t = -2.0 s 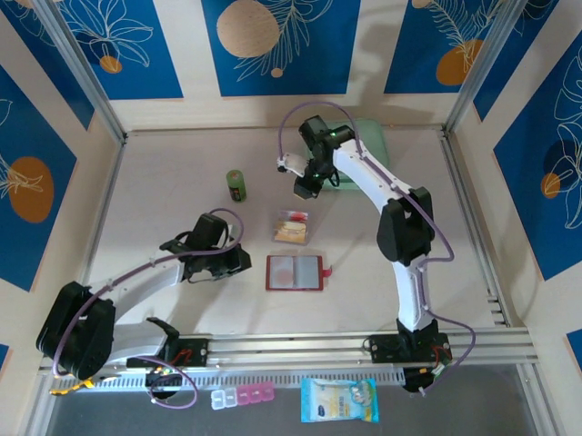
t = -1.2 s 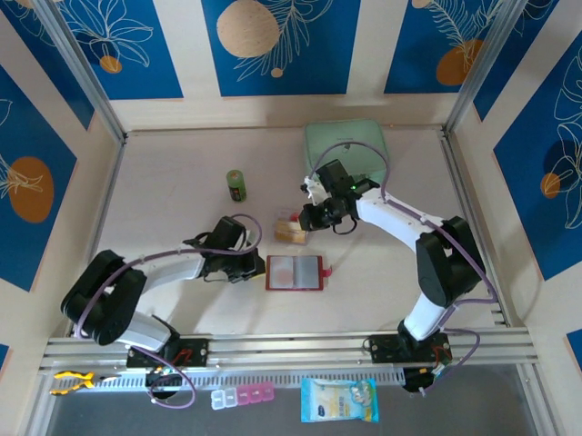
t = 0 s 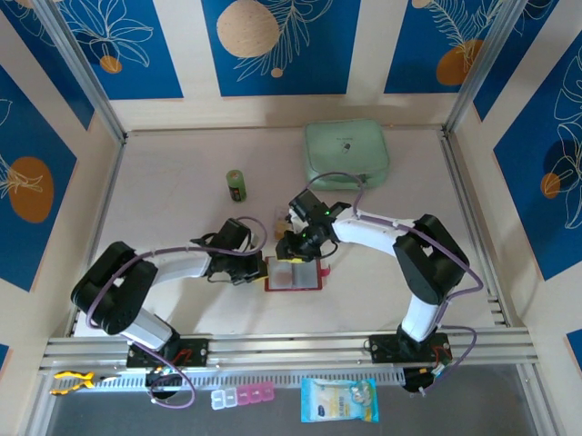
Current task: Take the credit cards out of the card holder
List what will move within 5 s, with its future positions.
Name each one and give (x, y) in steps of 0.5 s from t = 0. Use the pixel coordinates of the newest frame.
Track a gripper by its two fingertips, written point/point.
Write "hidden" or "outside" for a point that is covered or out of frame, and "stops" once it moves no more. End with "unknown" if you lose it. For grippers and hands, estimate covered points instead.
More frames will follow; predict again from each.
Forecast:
robot's left gripper: (269, 274)/(269, 274) (265, 275)/(265, 275) (265, 275)/(265, 275) (265, 275)/(265, 275) (265, 275)/(265, 275) (265, 269)/(266, 268) (271, 270)/(276, 268) (275, 272)/(280, 269) (278, 269)/(282, 267) (286, 261)/(289, 260) (301, 264)/(303, 263)
robot's right gripper: (287, 249)/(297, 250) (281, 258)/(292, 259) (279, 260)/(290, 261) (283, 261)/(293, 262) (287, 261)/(297, 263) (288, 261)/(297, 263) (289, 261)/(297, 264) (289, 261)/(297, 264) (291, 260)/(299, 263) (301, 251)/(309, 254) (314, 246)/(323, 250)

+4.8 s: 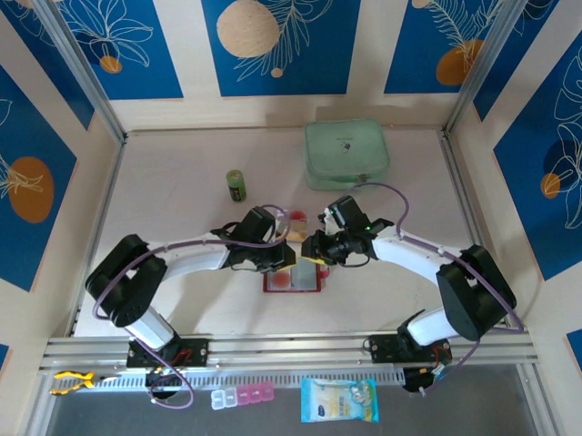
robot's left gripper: (296, 263)/(298, 262) (306, 265)/(312, 263) (306, 265)/(314, 262) (289, 262)/(296, 258) (275, 268)/(278, 267) (270, 272)/(271, 272) stops
robot's right gripper: (310, 245)/(318, 249) (320, 247)/(329, 250) (323, 246)/(331, 250) (308, 256)/(317, 259) (292, 259)/(300, 261) (291, 260)/(299, 262) (292, 262)/(298, 264) (290, 261)/(297, 263) (294, 262)/(302, 263) (290, 259)/(297, 261) (289, 258)/(296, 260)

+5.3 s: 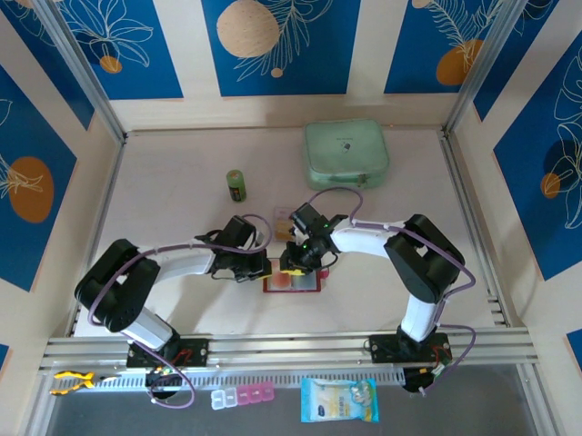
robot's right gripper: (290, 261)/(297, 263) (292, 262)/(299, 263) (295, 262)/(302, 263) (294, 260)/(301, 261) (296, 261)/(304, 262) (296, 262)/(304, 263) (294, 262)/(301, 264) (294, 261)/(297, 262) (296, 261)/(297, 261) (302, 259)/(304, 260) (298, 261)/(299, 262)

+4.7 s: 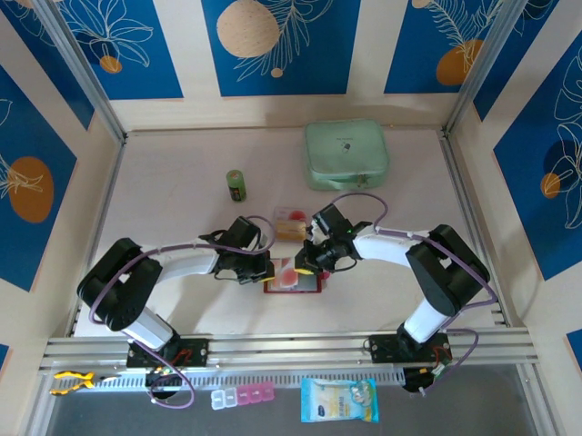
white card with red circles: (288, 272) (284, 273) (284, 274) (285, 274) (290, 273) (299, 274) (296, 274) (294, 274) (292, 273) (298, 270) (306, 242)
robot's right gripper: (303, 260)/(304, 260) (297, 261)/(298, 262) (296, 261)/(299, 262) (298, 262)/(300, 263) (304, 261)/(305, 261) (314, 262)/(315, 262) (310, 259)/(312, 259) (307, 261)/(311, 261) (304, 259)/(306, 259) (311, 255)/(311, 256) (319, 232)/(319, 232)

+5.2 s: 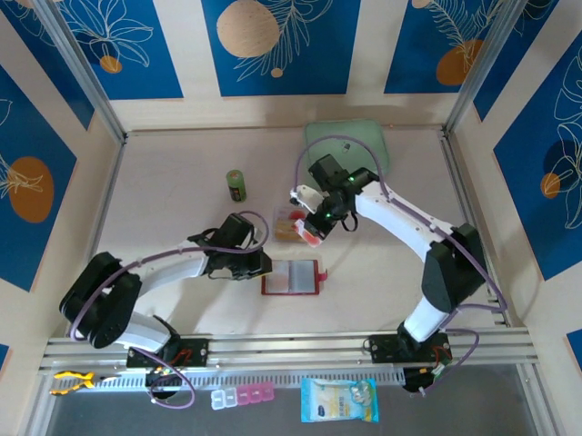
white card with red circles: (308, 233) (301, 218) (295, 210) (295, 213) (292, 216) hidden (291, 216) stops
robot's left gripper: (269, 269)/(272, 268) (257, 273)/(261, 272) (252, 273)/(256, 272) (249, 275)/(253, 274) (253, 274)/(256, 272) (264, 272)/(264, 272) (266, 276)/(266, 276) stops
robot's right gripper: (320, 221)/(321, 221) (314, 203)/(314, 203) (308, 194)/(308, 194) (307, 201)/(307, 199) (304, 196)/(306, 193) (293, 224)/(295, 223) (293, 243)/(296, 243) (283, 259)/(293, 260) (280, 264)/(289, 265) (281, 264)/(290, 265) (287, 265)/(296, 266)

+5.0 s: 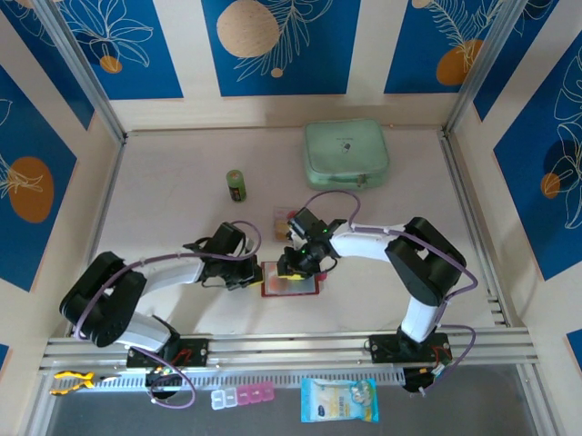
robot's left gripper: (264, 278)/(264, 278) (272, 273)/(274, 272) (276, 273)/(280, 271) (278, 274)/(283, 272) (283, 272)/(286, 270) (284, 267)/(288, 264) (291, 267)/(298, 263) (302, 267)/(312, 263) (298, 267)/(305, 264) (276, 268)/(279, 267) (270, 275)/(271, 274)
robot's right gripper: (287, 265)/(296, 266) (290, 264)/(296, 267) (291, 264)/(297, 267) (291, 264)/(297, 266) (291, 262)/(297, 265) (300, 255)/(307, 257) (309, 252)/(316, 255) (321, 248)/(329, 252) (319, 251)/(325, 254) (297, 257)/(301, 259) (297, 265)/(300, 266)

